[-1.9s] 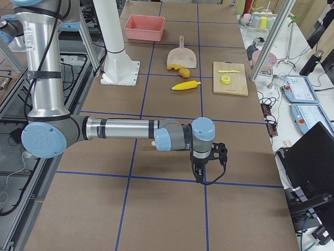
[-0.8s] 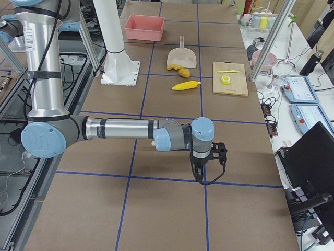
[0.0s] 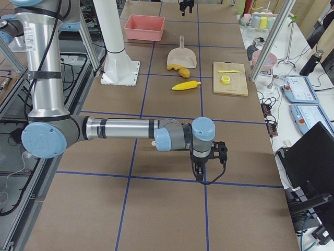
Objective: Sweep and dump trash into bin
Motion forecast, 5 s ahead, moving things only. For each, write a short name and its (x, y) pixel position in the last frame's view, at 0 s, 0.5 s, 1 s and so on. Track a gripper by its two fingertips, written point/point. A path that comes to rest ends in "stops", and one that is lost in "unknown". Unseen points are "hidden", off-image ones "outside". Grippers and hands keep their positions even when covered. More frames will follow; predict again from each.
robot's left gripper: (189, 16)/(182, 18) (186, 27)/(177, 29) (190, 29)/(180, 30) (189, 35)/(179, 36) (189, 37)/(179, 37) (188, 40)/(178, 40) (187, 43)/(177, 44) (186, 45)/(176, 45) stops
robot's right gripper: (197, 160)/(198, 177) (198, 157)/(200, 175) (201, 150)/(200, 167) (194, 130)/(194, 145) (176, 129)/(178, 143) (168, 130)/(168, 144) (160, 135)/(161, 148) (160, 141)/(161, 154) (165, 142)/(165, 151) (167, 141)/(167, 149) (166, 144)/(166, 148)

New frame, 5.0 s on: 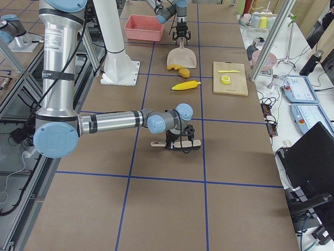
beige hand brush with black bristles: (178, 144) (187, 132) (195, 120) (192, 108) (190, 97) (186, 90) (183, 89) (181, 87) (182, 83) (182, 78) (181, 75)
yellow corn cob: (186, 85) (186, 85) (186, 85) (187, 85) (187, 85) (187, 85) (187, 84) (187, 83) (185, 80) (185, 77) (185, 74)
robot's right gripper: (166, 144)/(166, 148) (170, 138)/(170, 141) (184, 117)/(184, 121) (187, 100)/(188, 103) (179, 92)/(180, 95) (174, 88)/(174, 91) (169, 88)/(169, 91) (171, 86)/(171, 88) (172, 82)/(172, 84) (171, 78)/(171, 80) (169, 76)/(169, 78)

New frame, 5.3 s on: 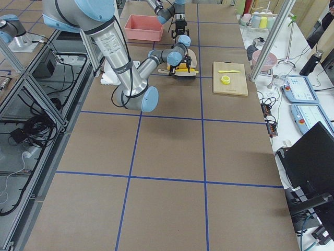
beige hand brush with black bristles: (181, 73) (178, 70) (176, 67) (177, 65) (177, 63) (177, 61) (177, 64) (177, 65) (177, 63) stops
yellow corn cob: (185, 72) (184, 67) (184, 63) (185, 62) (185, 62) (185, 61) (185, 61) (185, 61) (186, 60) stops
orange-brown potato: (183, 66) (183, 62) (183, 58) (184, 57) (184, 57) (185, 56) (185, 56) (185, 56) hidden hidden hidden
yellow-brown ginger root: (174, 66) hidden hidden hidden hidden (172, 62) hidden hidden hidden hidden (172, 60)
robot's right gripper: (169, 73)/(169, 76) (168, 69)/(168, 72) (166, 66)/(166, 69) (166, 62)/(166, 65) (167, 58)/(167, 61) (168, 57)/(167, 60) (166, 61)/(166, 63) (167, 64)/(166, 67) (169, 59)/(169, 62) (170, 54)/(169, 57) (170, 56)/(170, 59)

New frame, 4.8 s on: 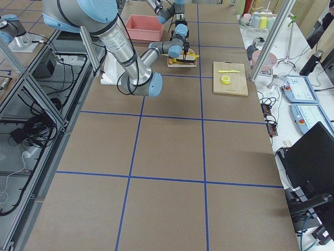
beige hand brush with black bristles: (178, 60) (178, 63) (178, 66) (180, 74) (182, 84) (183, 93) (183, 103) (182, 112) (182, 121) stops
beige dustpan: (182, 56) (182, 56) (182, 56) (182, 56) (183, 55) (184, 55) (183, 48) (183, 39) (182, 31) (176, 21) (170, 13)
yellow corn cob: (186, 58) (186, 58) (186, 58) (186, 58) (187, 58) (188, 58) (187, 50) (187, 41) (186, 31) (180, 21) (173, 13)
orange-brown potato: hidden hidden hidden hidden hidden hidden hidden hidden (181, 28) (175, 19) (168, 11)
yellow-brown ginger root: (172, 60) hidden hidden hidden hidden hidden hidden hidden (172, 35) (168, 26) (162, 18)
robot's left gripper: (184, 45)/(175, 45) (184, 45)/(175, 45) (183, 45)/(175, 45) (182, 45)/(177, 46) (182, 46)/(177, 46) (181, 45)/(178, 45) (182, 43)/(179, 43) (180, 34)/(176, 35) (177, 22)/(173, 23) (171, 12)/(167, 13) (160, 5)/(157, 6)
robot's right gripper: (170, 55)/(169, 58) (171, 56)/(170, 59) (168, 62)/(168, 65) (167, 72)/(167, 75) (169, 82)/(169, 85) (172, 92)/(172, 94) (172, 104)/(172, 106) (169, 115)/(169, 118) (170, 120)/(170, 123) stops

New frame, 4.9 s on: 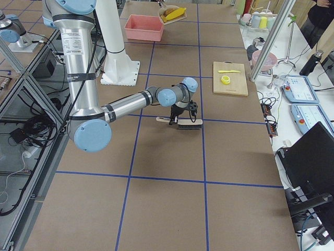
beige dustpan: (172, 13) (162, 11) (153, 9) (147, 8) (142, 8) (139, 8) (135, 8) stops
yellow corn cob: (175, 14) (166, 12) (157, 11) (151, 12) hidden hidden hidden hidden hidden hidden hidden
orange-brown potato: (170, 11) (161, 10) (151, 8) (147, 8) (145, 9) (143, 11) (141, 12) stops
yellow-brown ginger root: (164, 18) (155, 16) (146, 13) (140, 12) (144, 16) (151, 22) (158, 28) stops
robot's left gripper: (163, 6)/(160, 7) (152, 3)/(149, 3) (146, 1)/(142, 1) outside outside outside outside outside stops
robot's right gripper: (170, 121)/(170, 124) (170, 122)/(170, 125) (171, 122)/(171, 125) (172, 121)/(171, 124) (172, 116)/(172, 126) (176, 112)/(175, 124) (188, 106)/(188, 119) (193, 100)/(193, 113) (196, 101)/(196, 114) stops

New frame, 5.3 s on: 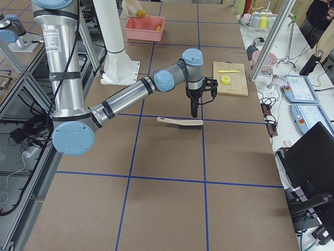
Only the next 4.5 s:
beige dustpan: (133, 8) (135, 7) (137, 7) (141, 7) (151, 8) (157, 14) (163, 23) (168, 34) (173, 44) (177, 50)
orange-brown potato: (141, 14) (144, 18) (147, 23) (150, 26) (150, 26) hidden hidden (150, 26) stops
robot's left gripper: outside outside outside outside outside (156, 2)/(152, 2) (162, 13)/(158, 14) (168, 25)/(164, 26) (173, 35)/(169, 35) (179, 39)/(175, 40)
robot's right gripper: (196, 103)/(195, 117) (196, 104)/(195, 117) (196, 105)/(195, 118) (196, 106)/(195, 119) (196, 108)/(195, 121) (199, 124)/(199, 138) (200, 142)/(200, 158) (201, 152)/(200, 170) (200, 156)/(198, 174) (200, 158)/(198, 175)

